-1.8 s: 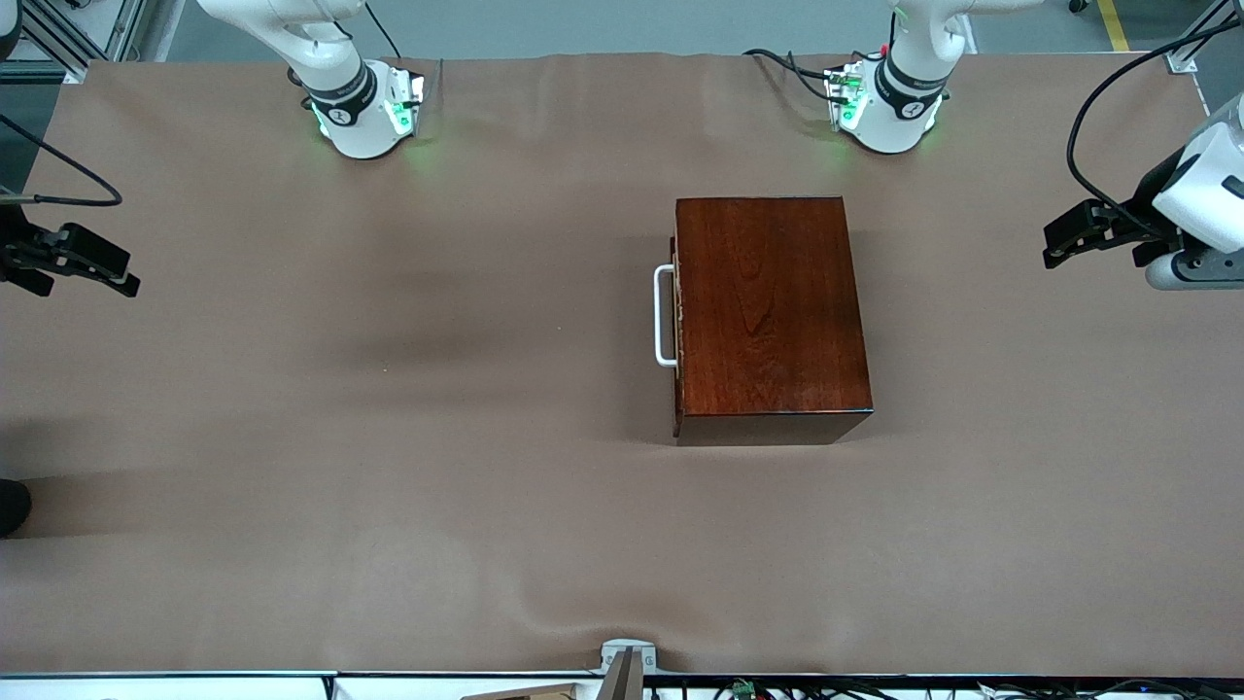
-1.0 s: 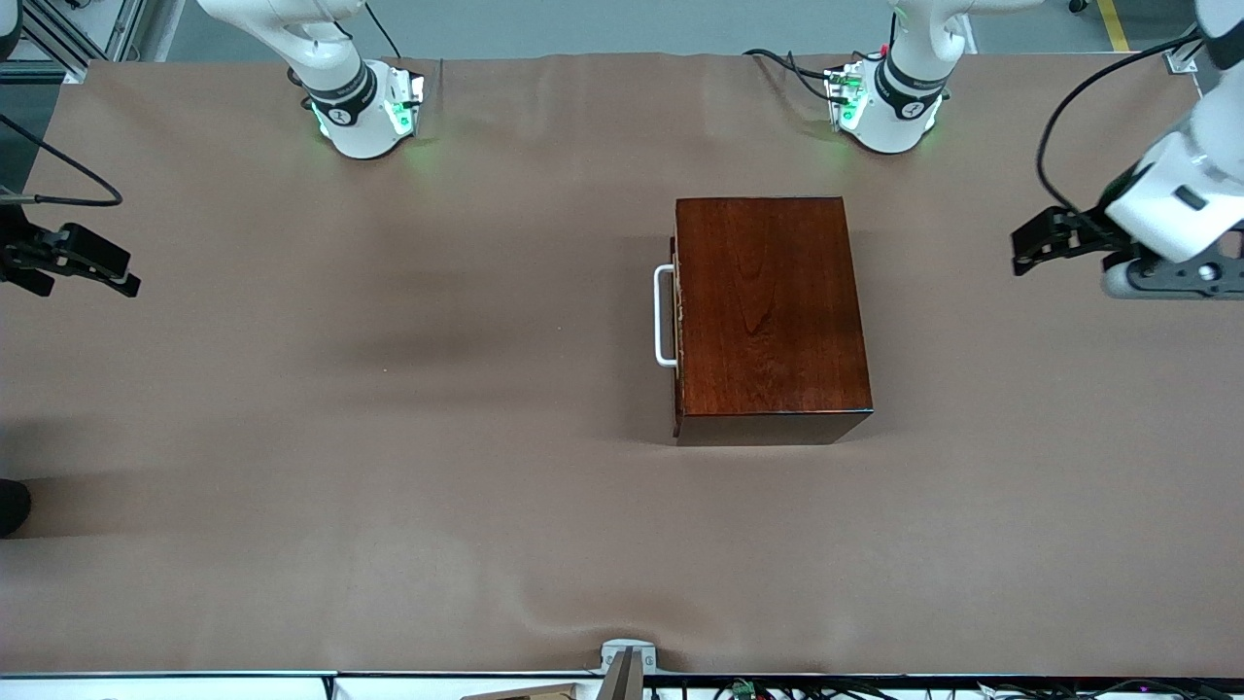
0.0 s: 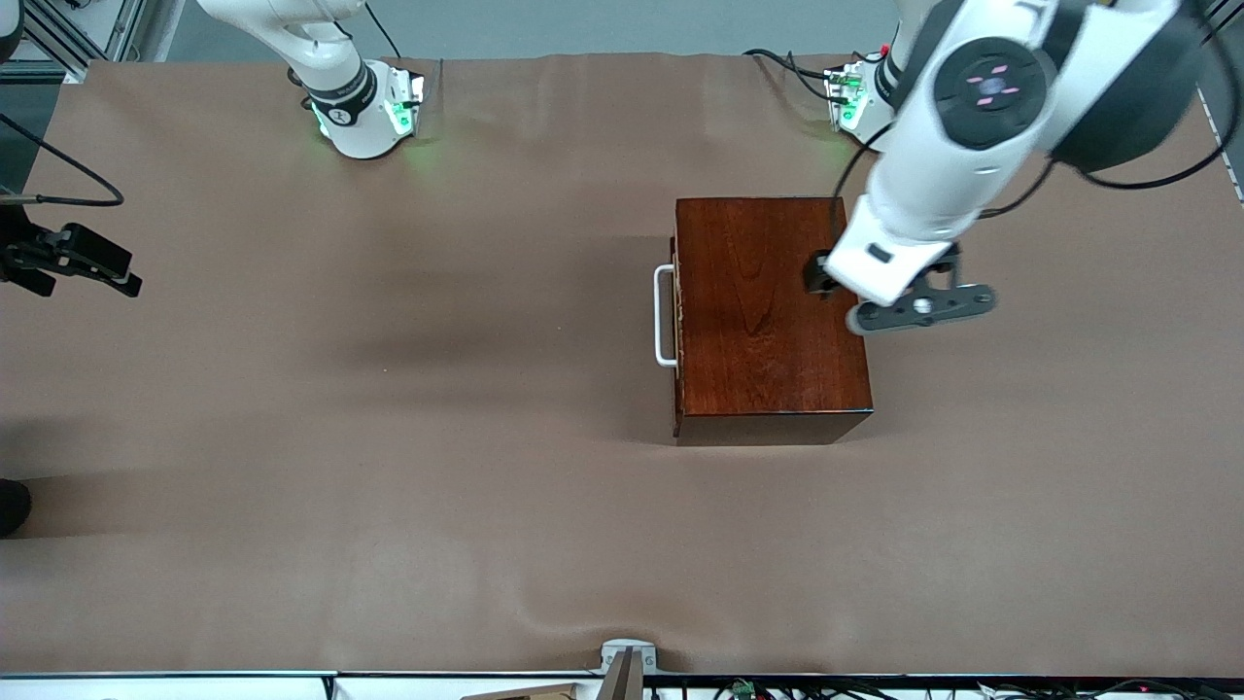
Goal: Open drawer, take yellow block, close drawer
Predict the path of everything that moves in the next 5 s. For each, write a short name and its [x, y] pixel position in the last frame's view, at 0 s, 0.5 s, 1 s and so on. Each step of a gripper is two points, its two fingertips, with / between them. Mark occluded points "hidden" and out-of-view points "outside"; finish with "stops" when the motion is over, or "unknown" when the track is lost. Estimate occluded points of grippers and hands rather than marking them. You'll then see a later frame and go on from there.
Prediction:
wooden drawer with white handle: [756, 321] [756, 321] [756, 321] [756, 321] [756, 321] [756, 321] [756, 321] [753, 321] [744, 321] [731, 321] [722, 321]
robot's left gripper: [826, 294]/[901, 282] [712, 306]/[780, 286] [645, 303]/[708, 287] [612, 305]/[672, 291] [601, 307]/[657, 295] [608, 315]/[661, 305] [608, 318]/[661, 308] [604, 328]/[657, 318] [595, 333]/[648, 320] [580, 333]/[633, 320] [570, 335]/[623, 321]

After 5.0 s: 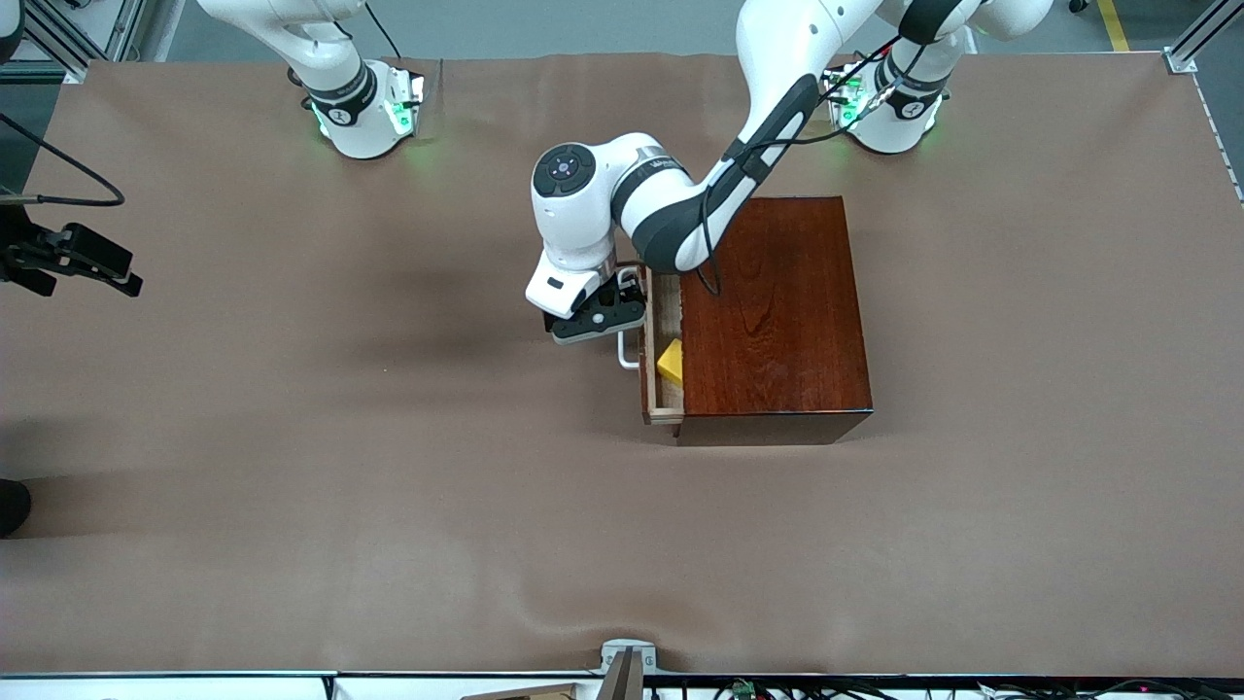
wooden drawer with white handle: [721, 321] [705, 321] [692, 321] [680, 321] stops
yellow block: [678, 362] [663, 362] [647, 362] [636, 364] stops
robot's left gripper: [570, 335]/[623, 321] [553, 332]/[607, 322] [539, 329]/[593, 320] [528, 327]/[582, 320] [519, 330]/[575, 324] [513, 327]/[571, 320] [551, 353]/[613, 338] [626, 387]/[687, 362] [724, 388]/[790, 365] [868, 393]/[936, 376] [956, 360]/[1031, 353]
robot's right gripper: [55, 288]/[135, 289] [55, 288]/[135, 289] [55, 288]/[135, 289] [55, 288]/[135, 289] [55, 288]/[135, 289] [55, 288]/[135, 289] [55, 288]/[135, 289] [77, 290]/[158, 288] [135, 294]/[215, 284] [223, 305]/[296, 312] [393, 284]/[446, 322]

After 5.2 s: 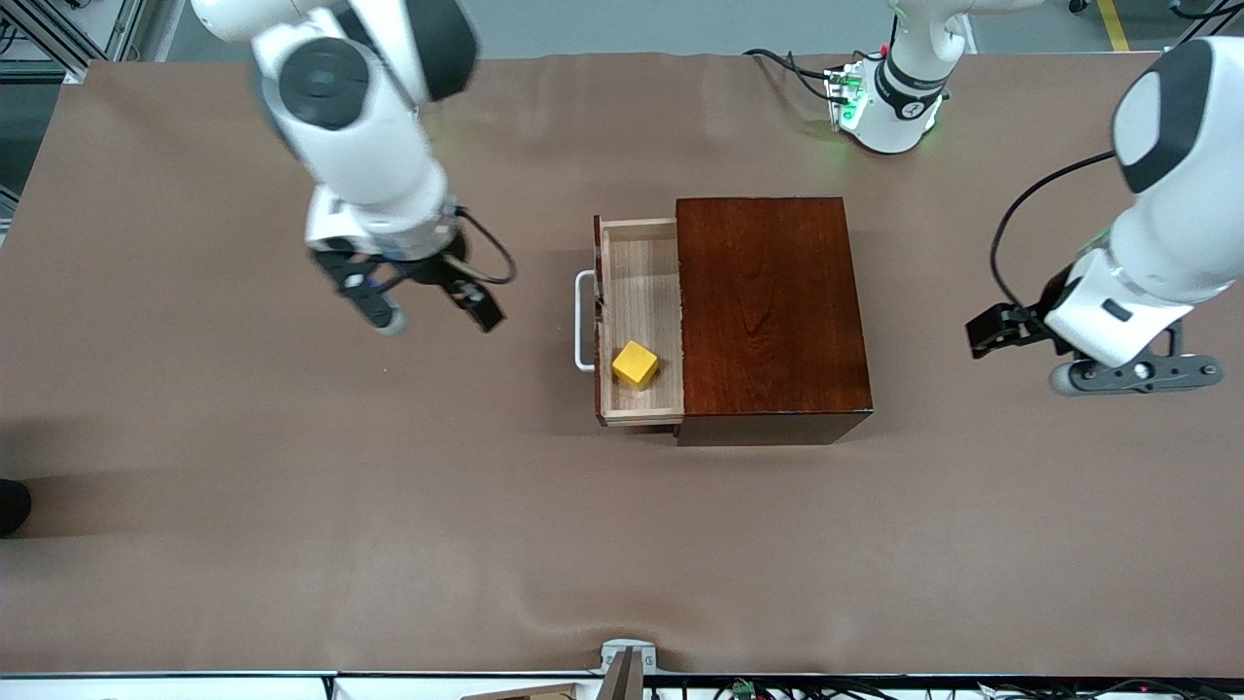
yellow block: [636, 364] [636, 364] [636, 364] [636, 364] [635, 364] [634, 364] [632, 364] [627, 363] [588, 347] [549, 332] [448, 341]
robot's left gripper: [978, 352]/[1055, 348] [1015, 319]/[1095, 329] [1022, 306]/[1102, 321] [1034, 294]/[1114, 303] [1032, 285]/[1112, 293] [1018, 295]/[1095, 290] [1009, 304]/[1082, 288] [990, 311]/[1055, 280] [985, 328]/[1039, 285] [976, 336]/[1023, 287] [892, 341]/[931, 286]
robot's right gripper: [445, 280]/[490, 325] [564, 287]/[584, 340] [617, 278]/[639, 328] [635, 302]/[664, 345] [625, 318]/[658, 360] [616, 329]/[648, 372] [621, 335]/[652, 376] [623, 342]/[649, 376] [627, 345]/[646, 371] [604, 308]/[624, 338] [453, 314]/[480, 344]

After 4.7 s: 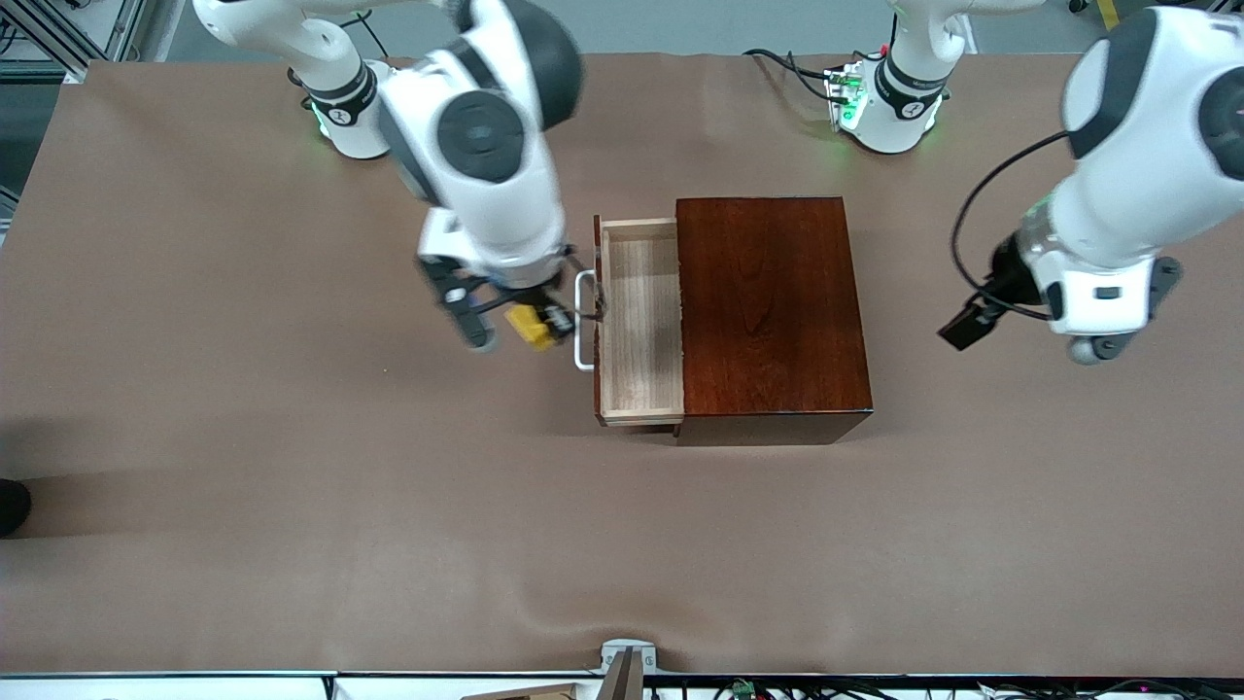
wooden drawer with white handle: [678, 321] [678, 321] [678, 321] [678, 321] [678, 321] [678, 321] [678, 321] [678, 321] [693, 321] [714, 321] [736, 321]
yellow block: [531, 325] [372, 356] [276, 374] [194, 389] [239, 392] [247, 381] stops
robot's left gripper: [949, 337]/[992, 285] [830, 341]/[864, 284] [705, 323]/[731, 265] [615, 326]/[632, 272] [579, 335]/[583, 281] [570, 343]/[572, 290] [574, 346]/[576, 294] [585, 338]/[586, 286] [598, 336]/[600, 285] [624, 337]/[625, 286] [655, 338]/[655, 287]
robot's right gripper: [538, 300]/[560, 332] [365, 332]/[396, 357] [212, 345]/[247, 355] [178, 378]/[213, 381] [223, 383]/[253, 386] [233, 368]/[262, 371] [219, 364]/[264, 368] [143, 367]/[200, 369] [128, 350]/[194, 347] [68, 288]/[143, 290] [76, 280]/[152, 282]

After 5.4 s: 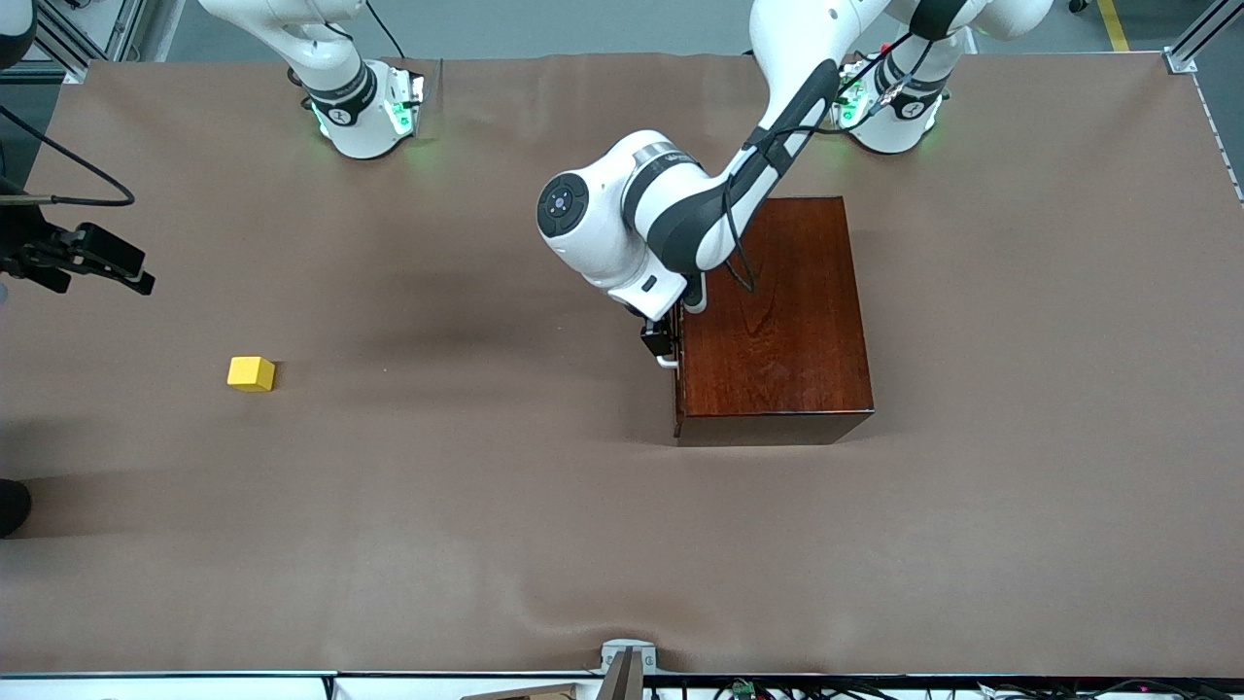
robot's left gripper: [674, 341]/[671, 289] [674, 341]/[671, 289] [674, 334]/[670, 280] [754, 355]/[742, 293] [889, 404]/[874, 333] [986, 397]/[984, 324] [1020, 340]/[1051, 281] [1010, 296]/[1070, 263] [1015, 275]/[1088, 267] [1049, 268]/[1130, 263] [1055, 264]/[1139, 263]

